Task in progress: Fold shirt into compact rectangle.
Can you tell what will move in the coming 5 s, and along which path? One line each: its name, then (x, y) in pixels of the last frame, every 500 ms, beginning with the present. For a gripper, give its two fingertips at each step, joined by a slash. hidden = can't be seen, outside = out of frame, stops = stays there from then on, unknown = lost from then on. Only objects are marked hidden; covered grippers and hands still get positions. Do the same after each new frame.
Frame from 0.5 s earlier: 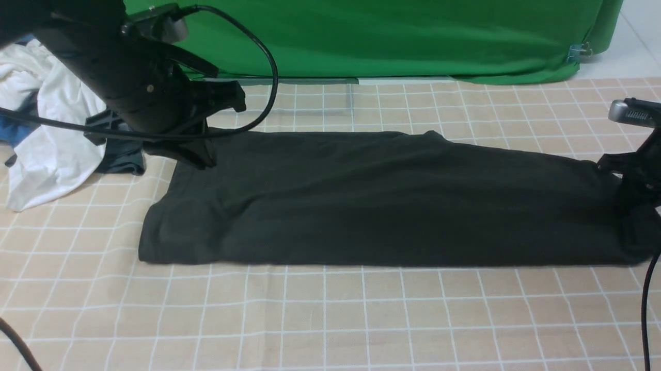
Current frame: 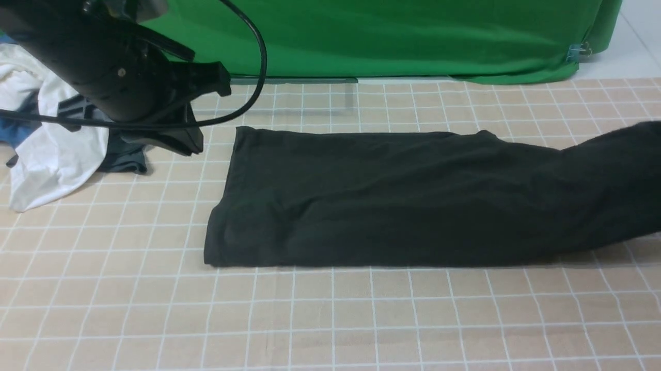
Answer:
dark gray shirt: (438, 198) (400, 197) (363, 196) (332, 196) stops
robot's left gripper: (171, 143)/(175, 142) (167, 140)/(172, 140) (145, 117)/(149, 116) (143, 120)/(148, 119) (144, 119)/(149, 118) (217, 143)/(220, 142) (203, 218)/(207, 217) (186, 219)/(190, 218) (56, 52)/(62, 50) outside outside
robot's right gripper: outside (496, 57)/(505, 58) (280, 102)/(289, 103) (235, 143)/(247, 145) (249, 139)/(273, 138) (424, 59)/(427, 58) (419, 219)/(421, 219) (449, 241)/(451, 240) (575, 30)/(579, 29) outside outside

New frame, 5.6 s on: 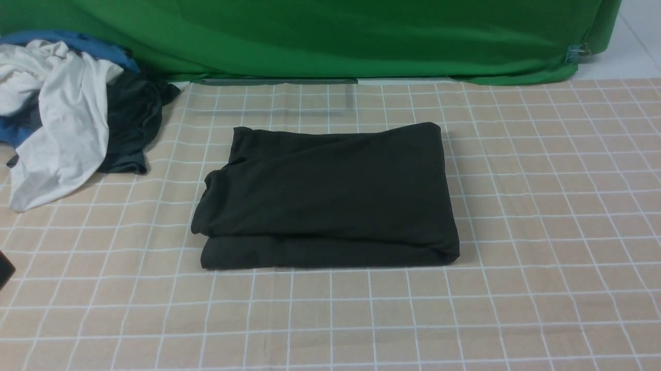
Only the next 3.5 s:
robot's left gripper: outside outside (25, 322)/(29, 320) stops

